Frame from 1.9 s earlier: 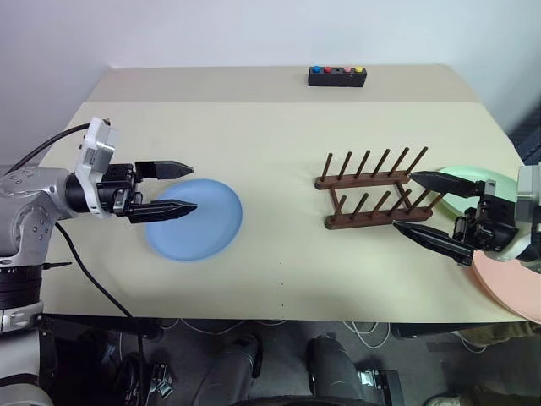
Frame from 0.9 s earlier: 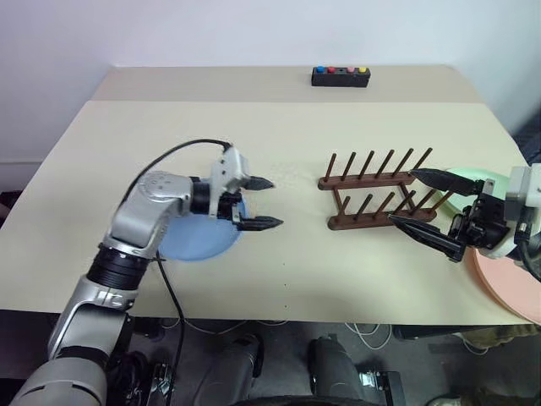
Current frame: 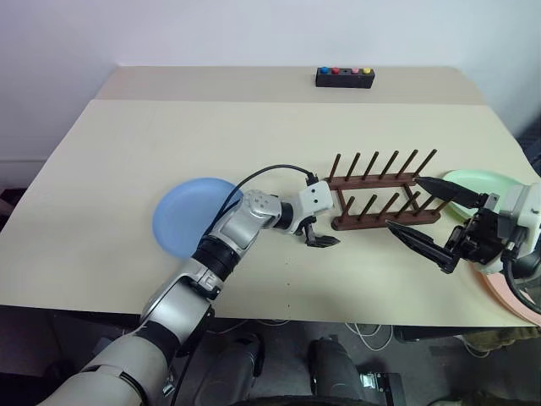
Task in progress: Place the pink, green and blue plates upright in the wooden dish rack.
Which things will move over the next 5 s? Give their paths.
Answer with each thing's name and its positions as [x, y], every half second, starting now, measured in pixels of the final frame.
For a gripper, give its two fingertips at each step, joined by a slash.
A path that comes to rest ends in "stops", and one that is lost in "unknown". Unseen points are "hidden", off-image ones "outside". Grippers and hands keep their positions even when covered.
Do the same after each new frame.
brown wooden dish rack: [380, 195] [380, 195] [378, 182] [376, 211] [376, 206] [373, 201] [372, 200] [372, 200] [371, 199] [369, 193] [363, 183]
left gripper: [327, 208]/[340, 241] [335, 211]/[347, 233] [339, 214]/[344, 222] [325, 227]/[329, 241] [328, 226]/[332, 238] [322, 215]/[332, 240] [325, 225]/[331, 240] [332, 238]/[335, 243] [338, 240]/[341, 244] [337, 227]/[340, 230] [332, 212]/[334, 216]
right gripper: [413, 178]/[385, 222] [416, 182]/[385, 226] [420, 180]/[389, 223] [430, 188]/[398, 232] [432, 189]/[401, 233] [433, 185]/[401, 229] [408, 208]/[395, 228] [394, 229]/[392, 232] [395, 232]/[393, 235] [395, 223]/[392, 226] [393, 211]/[391, 214]

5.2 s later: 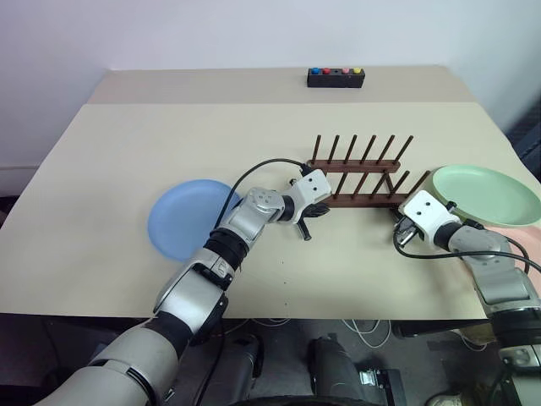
pink plate: [533, 273] [533, 273] [533, 273] [533, 273] [533, 273] [533, 273] [531, 272] [517, 256] [486, 221] [474, 141] [460, 64]
green plate: [489, 197] [489, 197] [489, 197] [489, 197] [489, 197] [489, 197] [487, 197] [480, 196] [469, 196] [462, 195] [460, 193]
left gripper: [328, 206]/[330, 210] [324, 201]/[326, 205] [326, 198]/[329, 203] [315, 190]/[318, 214] [299, 179]/[298, 215] [297, 166]/[297, 207] [297, 167]/[297, 209] [295, 164]/[296, 206] [293, 160]/[296, 202] [292, 153]/[296, 193] [290, 144]/[297, 185]
right gripper: [392, 206]/[390, 209] [387, 198]/[385, 202] [383, 199]/[378, 206] [408, 195]/[387, 218] [457, 220]/[424, 245] [499, 259]/[460, 282] [501, 269]/[470, 287] [493, 263]/[482, 271] [484, 233]/[482, 239] [495, 153]/[499, 158] [490, 60]/[494, 63]

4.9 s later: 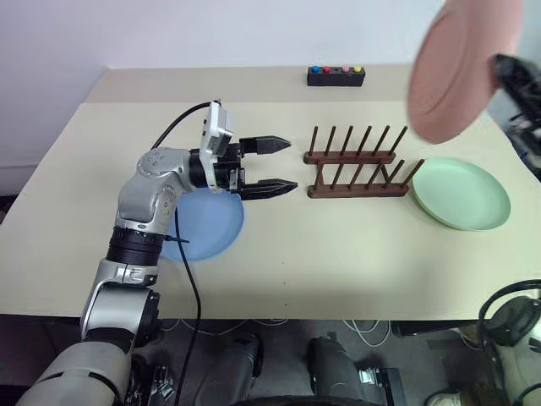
pink plate: [463, 61] [446, 78] [428, 103] [420, 125] [414, 139] stops
left gripper: [292, 144]/[298, 184] [283, 147]/[292, 189] [284, 145]/[292, 186] [283, 145]/[292, 186] [284, 145]/[293, 186] [285, 146]/[293, 187] [291, 152]/[299, 194] [315, 174]/[324, 215] [318, 176]/[330, 217] [321, 178]/[335, 219] [329, 185]/[342, 226]
right gripper: [495, 57]/[498, 61] [473, 72]/[477, 73] [450, 96]/[454, 97] [439, 116]/[443, 117] [438, 115]/[448, 115] [468, 88]/[491, 82] [465, 125]/[505, 109] [452, 189]/[487, 172] [456, 197]/[461, 196] [460, 205]/[435, 220] [447, 214]/[433, 223]

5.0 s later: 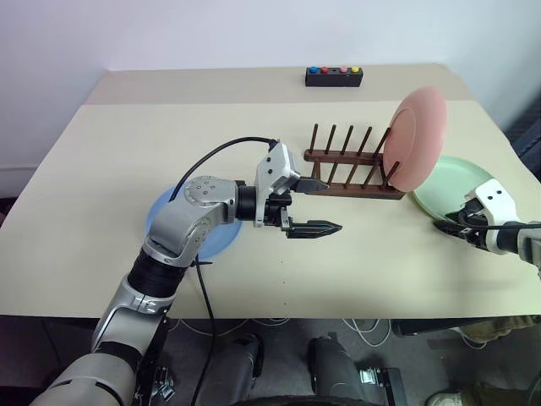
green plate: [460, 193] [489, 194] [523, 144] [498, 96] [436, 63] [391, 81] [387, 104] [380, 119] [372, 135] stops
left gripper: [330, 186]/[342, 227] [330, 188]/[342, 229] [327, 181]/[341, 221] [319, 173]/[334, 212] [305, 162]/[321, 199] [300, 158]/[316, 195] [300, 158]/[316, 195] [300, 158]/[316, 195] [300, 158]/[316, 195] [264, 147]/[284, 178] [223, 133]/[246, 160]
right gripper: [445, 215]/[433, 222] [462, 206]/[453, 209] [499, 137]/[501, 139] [492, 80]/[497, 82] [451, 43]/[456, 45] [409, 65]/[414, 67] [400, 90]/[405, 91] [388, 104]/[394, 105] [382, 103]/[393, 104] [378, 109]/[384, 129] [375, 116]/[372, 157]

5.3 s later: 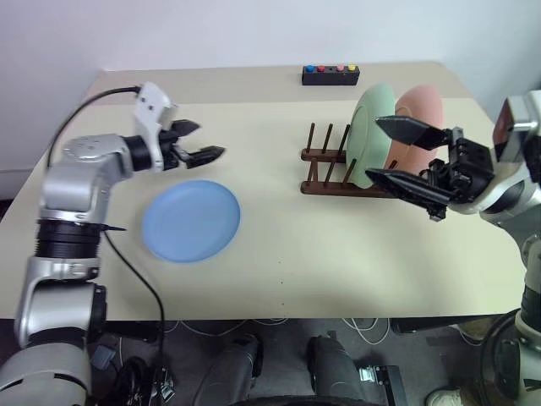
blue plate: [195, 220] [195, 220] [195, 220] [195, 220] [200, 219] [217, 172] [226, 84] [252, 57] [285, 47] [325, 30] [366, 13]
left gripper: [200, 126]/[226, 150] [164, 191]/[161, 198] [161, 208]/[147, 212] [167, 208]/[144, 214] [171, 211]/[155, 216] [182, 177]/[175, 181] [190, 113]/[186, 119] [211, 93]/[209, 102] [231, 90]/[232, 100] [229, 97]/[240, 109] [226, 103]/[247, 117]
right gripper: [374, 120]/[365, 172] [350, 147]/[344, 198] [348, 148]/[340, 198] [349, 149]/[339, 196] [351, 149]/[339, 195] [333, 151]/[322, 203] [294, 136]/[289, 193] [277, 116]/[277, 166] [275, 99]/[276, 142] outside outside

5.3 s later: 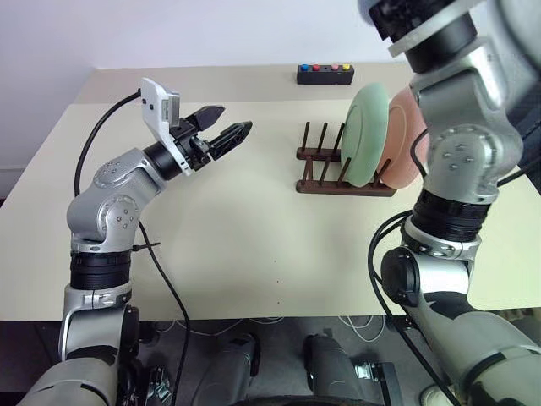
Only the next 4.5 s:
blue plate: [391, 3] [350, 35] [338, 71] [331, 93] [326, 111] [321, 124] [318, 131] stops
left gripper: [225, 107]/[252, 123] [227, 123]/[250, 144] [230, 139]/[247, 165] [231, 139]/[248, 165] [231, 138]/[248, 164] [229, 136]/[248, 163] [229, 135]/[249, 163] [230, 136]/[250, 165] [232, 140]/[251, 169] [232, 143]/[251, 172]
right gripper: outside outside [350, 34]/[356, 36] [338, 59]/[344, 61] [329, 80]/[335, 82] [319, 85]/[327, 87] [312, 76]/[332, 80] [328, 79]/[360, 69] [353, 111]/[382, 76] [359, 137]/[389, 100]

